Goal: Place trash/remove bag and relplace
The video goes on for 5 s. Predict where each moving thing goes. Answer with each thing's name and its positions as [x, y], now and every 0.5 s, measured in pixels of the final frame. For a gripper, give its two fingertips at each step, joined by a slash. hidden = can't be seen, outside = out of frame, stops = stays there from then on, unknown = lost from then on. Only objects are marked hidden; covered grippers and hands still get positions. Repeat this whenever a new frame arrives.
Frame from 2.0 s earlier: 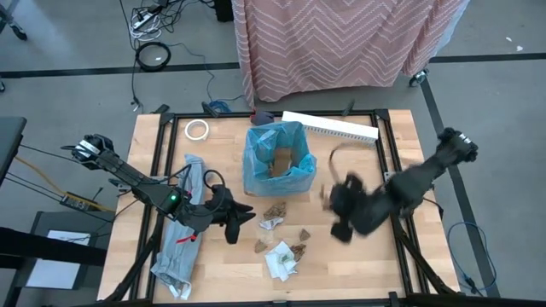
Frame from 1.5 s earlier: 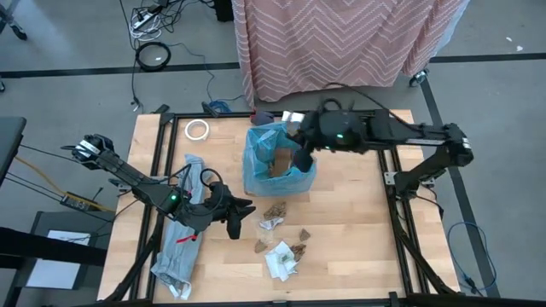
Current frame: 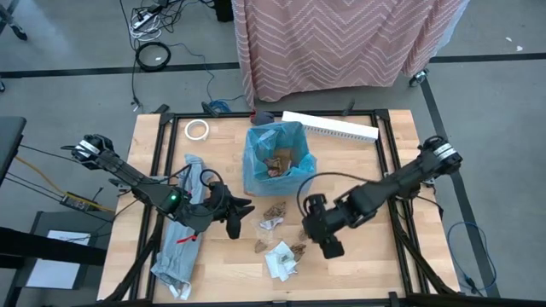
crumpled brown scrap: [297, 252] [297, 252] [297, 252] [294, 247] [291, 201] [288, 155] [285, 136] [279, 156] [272, 167] stops
robot's right gripper: [314, 242]/[309, 223] [304, 254]/[299, 237] [302, 259]/[299, 242] [303, 246]/[303, 245] [307, 223]/[307, 223] [302, 155]/[302, 155] [281, 142]/[281, 142] [284, 153]/[285, 151] [314, 182]/[311, 166] [325, 218]/[325, 201] [314, 239]/[313, 224]

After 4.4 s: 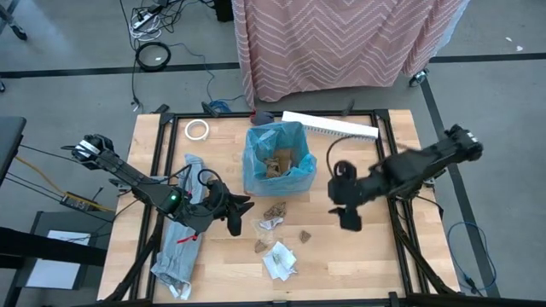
triangular brown scrap: [305, 236] [305, 236] [305, 236] [305, 236] [303, 225] [293, 174] [285, 148] [280, 165] [280, 165] [280, 165] [279, 161]
robot's right gripper: [330, 212]/[329, 195] [315, 236]/[314, 220] [308, 245]/[308, 230] [303, 239]/[303, 231] [302, 236]/[302, 236] [292, 163]/[292, 163] [286, 144]/[288, 140] [294, 170]/[294, 155] [321, 221]/[320, 206] [292, 227]/[290, 213] [280, 220]/[279, 206]

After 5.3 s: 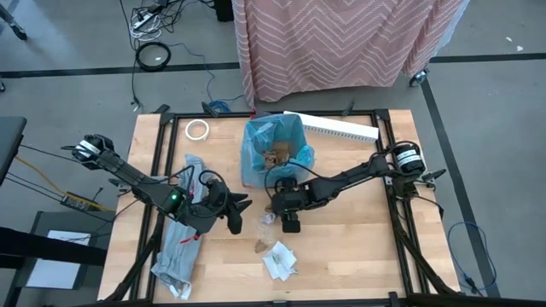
large patterned brown scrap: [275, 206] [275, 205] [274, 199] [274, 199] [273, 201] [273, 202] [285, 189] [288, 186] stops
crumpled white paper: [270, 217] [270, 217] [272, 212] [272, 212] [271, 214] [271, 215] hidden hidden [288, 123] [283, 140] [284, 151]
robot's right gripper: [279, 215]/[279, 202] [287, 216]/[285, 203] [281, 203]/[280, 197] [283, 209]/[283, 209] [281, 218]/[280, 214] [278, 223]/[275, 212] [282, 209]/[282, 209] [287, 203]/[287, 203] [295, 130]/[295, 130] [291, 143]/[292, 138] [327, 163]/[328, 152]

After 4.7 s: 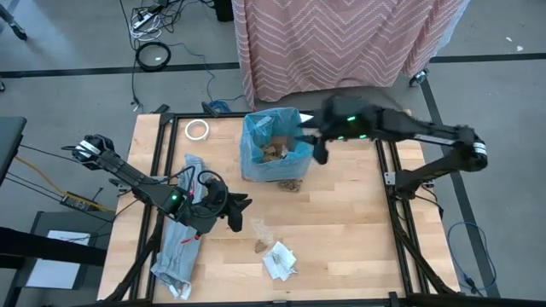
robot's right gripper: [295, 138]/[297, 128] [334, 178]/[335, 168] [312, 196]/[315, 186] [301, 195]/[305, 183] [295, 193]/[300, 183] [298, 197]/[298, 197] [288, 196]/[291, 187] [290, 192]/[295, 178] [290, 187]/[295, 174] [285, 195]/[289, 183] [291, 194]/[292, 193]

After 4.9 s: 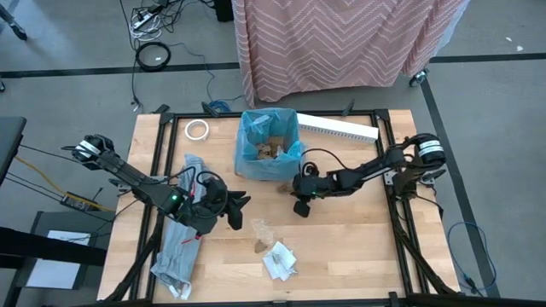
large patterned brown scrap: [288, 188] [293, 188] [283, 123] [273, 146] [271, 148] stops
white napkin: [279, 261] [279, 261] [279, 261] [279, 261] [279, 261] [279, 261] [277, 258] [275, 255] [274, 253] [274, 232] [277, 184]
small white wrapper scrap: [276, 258] [276, 258] [276, 258] [276, 258] [276, 258] [276, 258] [274, 256] [272, 253] [270, 251] [276, 248] [280, 246]
robot's right gripper: [291, 193]/[291, 192] [296, 209]/[295, 209] [284, 128]/[284, 127] [278, 139]/[282, 124] [309, 210]/[304, 191] [309, 258]/[306, 240] [294, 270]/[292, 253] [286, 258]/[287, 248] [283, 249]/[283, 248] [277, 231]/[277, 231] [283, 182]/[283, 182]

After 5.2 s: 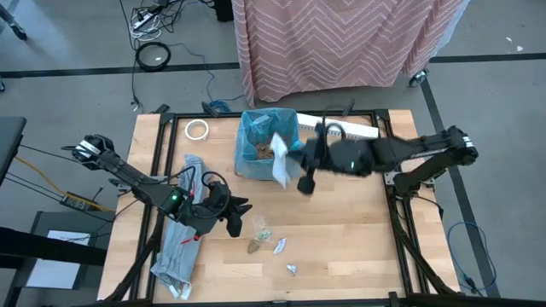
white napkin: [280, 160] [280, 138] [273, 149] stops
clear plastic wrapper: [262, 229] [262, 229] [262, 229] [262, 229] [262, 229] [264, 230] [274, 226] [286, 214] [294, 201] [297, 197] [299, 198]
robot's left gripper: [249, 200]/[252, 206] [247, 197]/[251, 202] [247, 197]/[251, 203] [256, 223]/[258, 230] [261, 223]/[263, 231] [263, 224]/[264, 229] [276, 224]/[276, 224] [288, 207]/[288, 207] [297, 192]/[297, 192] [300, 191]/[300, 191] [302, 190]/[302, 190]
robot's right gripper: [284, 152]/[284, 152] [283, 130]/[283, 130] [283, 158]/[284, 146] [306, 207]/[305, 192] [313, 216]/[311, 201] [314, 225]/[313, 212] [314, 224]/[313, 214] [318, 215]/[316, 204] [308, 217]/[303, 203] [299, 204]/[297, 192] [302, 204]/[300, 193]

